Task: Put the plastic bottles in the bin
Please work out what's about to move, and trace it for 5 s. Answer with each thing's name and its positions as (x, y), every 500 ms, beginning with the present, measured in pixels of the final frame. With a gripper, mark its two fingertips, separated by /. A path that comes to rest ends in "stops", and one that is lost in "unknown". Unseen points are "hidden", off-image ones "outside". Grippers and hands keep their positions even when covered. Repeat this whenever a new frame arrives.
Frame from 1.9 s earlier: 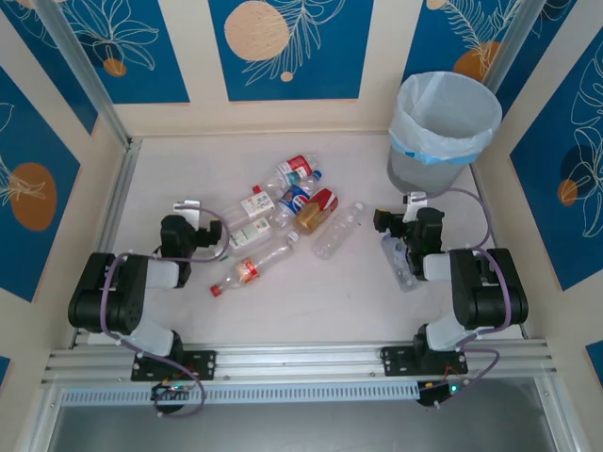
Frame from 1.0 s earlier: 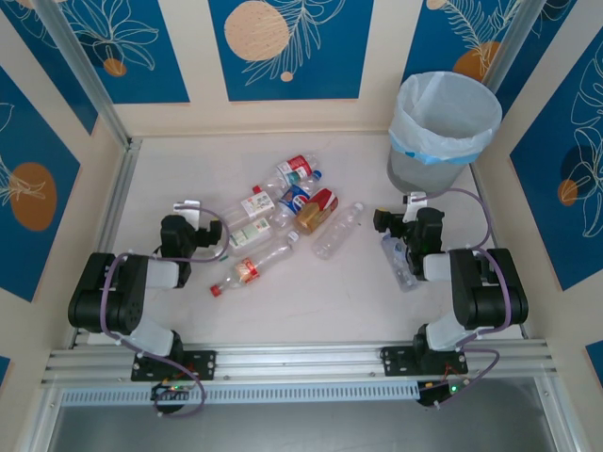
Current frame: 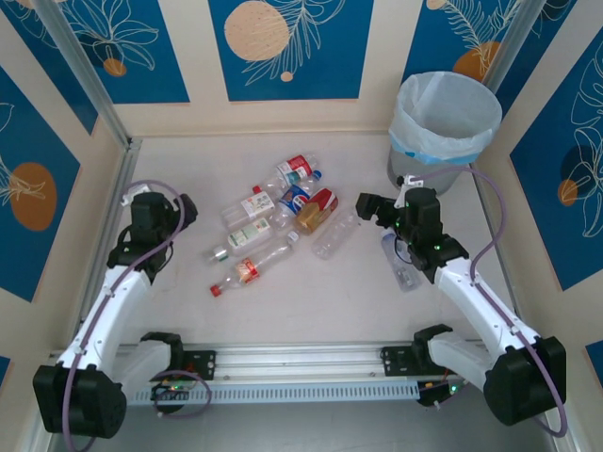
small clear bottle with white cap: (399, 262) (399, 262) (399, 262) (399, 261) (396, 260) (389, 238) (382, 193) (418, 138) (444, 86) (434, 81) (438, 93)
robot's left gripper: (153, 222)/(183, 203) (206, 224)/(237, 215) (223, 226)/(250, 225) (220, 230)/(246, 225) (219, 230)/(245, 223) (227, 231)/(252, 225) (263, 224)/(284, 235) (277, 215)/(294, 229) (273, 208)/(293, 221) (271, 208)/(292, 219) (268, 210)/(290, 221)
robot's right gripper: (364, 196)/(395, 201) (378, 232)/(410, 240) (379, 241)/(412, 247) (378, 244)/(407, 248) (383, 246)/(403, 248) (382, 225)/(397, 226) (377, 176)/(391, 176) (421, 118)/(434, 123) (454, 60)/(470, 67) (429, 67)/(449, 67) (434, 75)/(457, 77)

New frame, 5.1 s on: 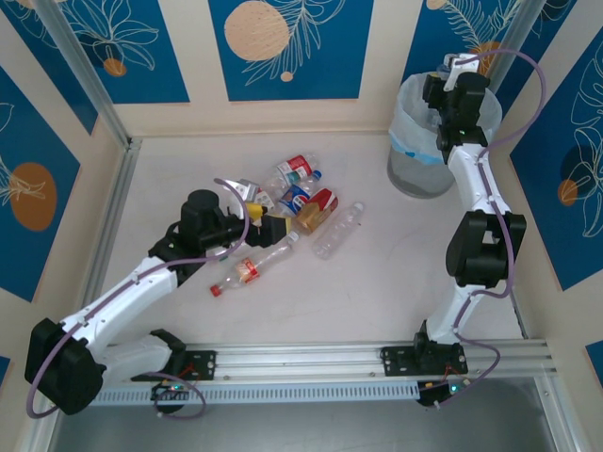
cola bottle with red cap: (254, 266) (254, 266) (254, 266) (254, 266) (254, 266) (257, 262) (268, 256) (268, 256) (268, 254) (271, 250) (275, 233)
clear bottle with white label: (251, 208) (251, 208) (251, 208) (251, 208) (251, 208) (251, 208) (251, 208) (251, 208) (251, 208) (247, 205) (241, 199)
robot's left gripper: (268, 210)/(289, 221) (264, 212)/(287, 221) (247, 223)/(277, 226) (222, 248)/(256, 252) (205, 282)/(239, 286) (214, 290)/(244, 294) (212, 283)/(245, 290) (222, 274)/(254, 283) (231, 276)/(254, 283) (240, 282)/(251, 286) (248, 272)/(256, 275)
robot's right gripper: (435, 77)/(458, 78) (426, 84)/(463, 88) (373, 115)/(408, 111) (343, 180)/(372, 181) (348, 179)/(376, 184) (353, 179)/(381, 184) (354, 178)/(382, 184) (355, 178)/(383, 184) (355, 178)/(384, 184) (356, 180)/(384, 186) (349, 191)/(375, 199)

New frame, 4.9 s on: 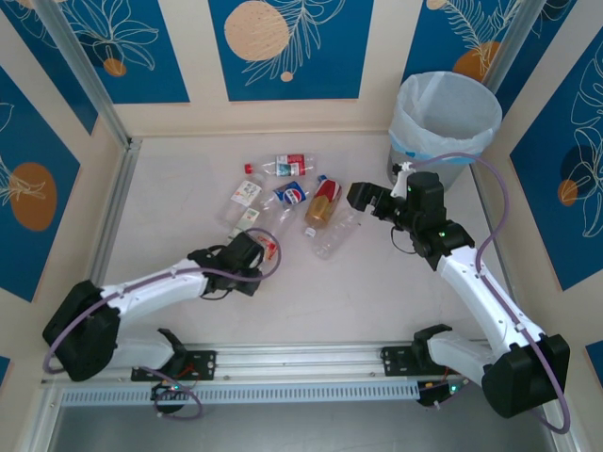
cola bottle with red cap: (270, 241) (296, 200) (306, 196) (306, 194) (309, 197) (316, 193) (333, 179) (384, 126) (436, 73) (437, 89) (437, 105)
robot's left gripper: (246, 276)/(254, 280) (276, 246)/(283, 250) (290, 242)/(296, 246) (292, 241)/(298, 245) (294, 243)/(300, 246) (289, 239)/(306, 249) (252, 228)/(282, 234) (258, 237)/(287, 242) (268, 233)/(295, 239) stops
robot's right gripper: (352, 189)/(379, 197) (329, 187)/(345, 195) (298, 189)/(314, 189) (293, 180)/(307, 178) (300, 182)/(309, 180) (302, 179)/(311, 178) (321, 166)/(330, 166) (371, 111)/(384, 110) (432, 59)/(448, 59) (440, 50)/(457, 49) (425, 95)/(441, 93)

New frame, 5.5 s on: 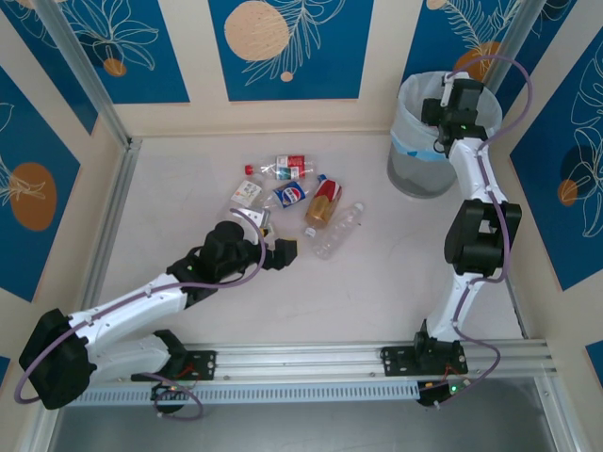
robot's left gripper: (268, 232)/(295, 242) (268, 233)/(295, 243) (258, 235)/(288, 240) (233, 234)/(267, 232) (204, 237)/(238, 231) (205, 230)/(236, 223) (210, 237)/(239, 229) (214, 248)/(242, 239) (225, 260)/(250, 250) (227, 274)/(255, 271) (229, 266)/(255, 271)
robot's right gripper: (432, 105)/(457, 105) (426, 98)/(461, 101) (421, 81)/(459, 86) (368, 123)/(400, 121) (333, 169)/(360, 169) (330, 177)/(357, 179) (326, 182)/(354, 184) (324, 185)/(352, 187) (319, 186)/(347, 189) stops

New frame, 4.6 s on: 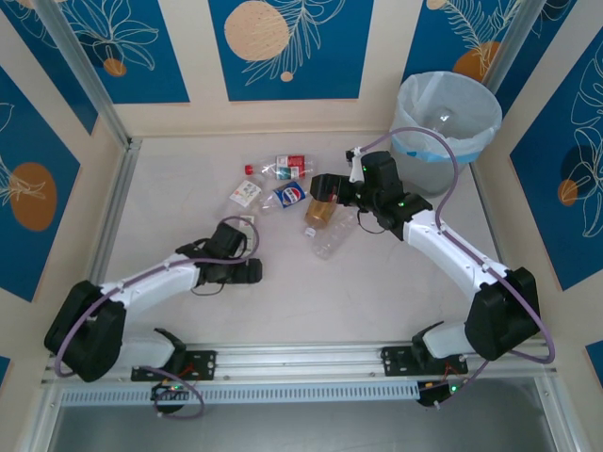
bottle with green-white label: (244, 246) (246, 246) (248, 246) (254, 238) (267, 221) (283, 210) (288, 206) (289, 206) (291, 206) (299, 202) (333, 179)
robot's left gripper: (227, 274)/(255, 273) (229, 267)/(254, 271) (235, 270)/(249, 272) (239, 267)/(252, 269) (258, 254)/(270, 257) (276, 239)/(287, 244) (278, 240)/(289, 245) (279, 241)/(289, 246) (277, 240)/(291, 247) (273, 228)/(299, 242) (260, 223)/(288, 236)
robot's right gripper: (314, 184)/(343, 186) (316, 188)/(345, 189) (317, 186)/(347, 187) (318, 186)/(348, 187) (311, 184)/(337, 192) (301, 184)/(322, 195) (285, 191)/(305, 200) (289, 193)/(303, 199) (291, 192)/(303, 197) (301, 184)/(313, 188) (319, 175)/(332, 177)

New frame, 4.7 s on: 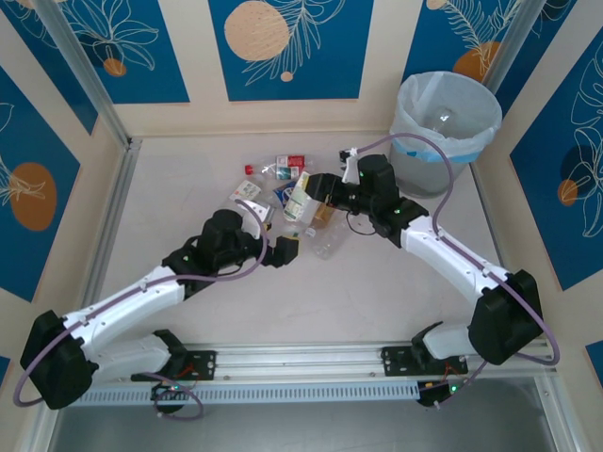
bottle with green-white label: (304, 200) (353, 165) (401, 131) (449, 96) (462, 97) (468, 98) (457, 104) (454, 131) stops
robot's left gripper: (272, 227)/(298, 241) (254, 222)/(283, 233) (256, 219)/(284, 230) (263, 219)/(290, 229) (263, 219)/(290, 228) (263, 220)/(290, 230) (265, 223)/(292, 232) (265, 224)/(292, 233) (266, 226)/(293, 234) (264, 229)/(292, 234) (267, 230)/(298, 230)
robot's right gripper: (306, 183)/(317, 187) (331, 167)/(344, 167) (390, 112)/(405, 115) (462, 86)/(472, 97) (492, 95)/(497, 109) (485, 84)/(494, 99) (466, 79)/(480, 98) (461, 82)/(476, 103) (451, 73)/(472, 95) (432, 105)/(458, 126) (360, 151)/(390, 160)

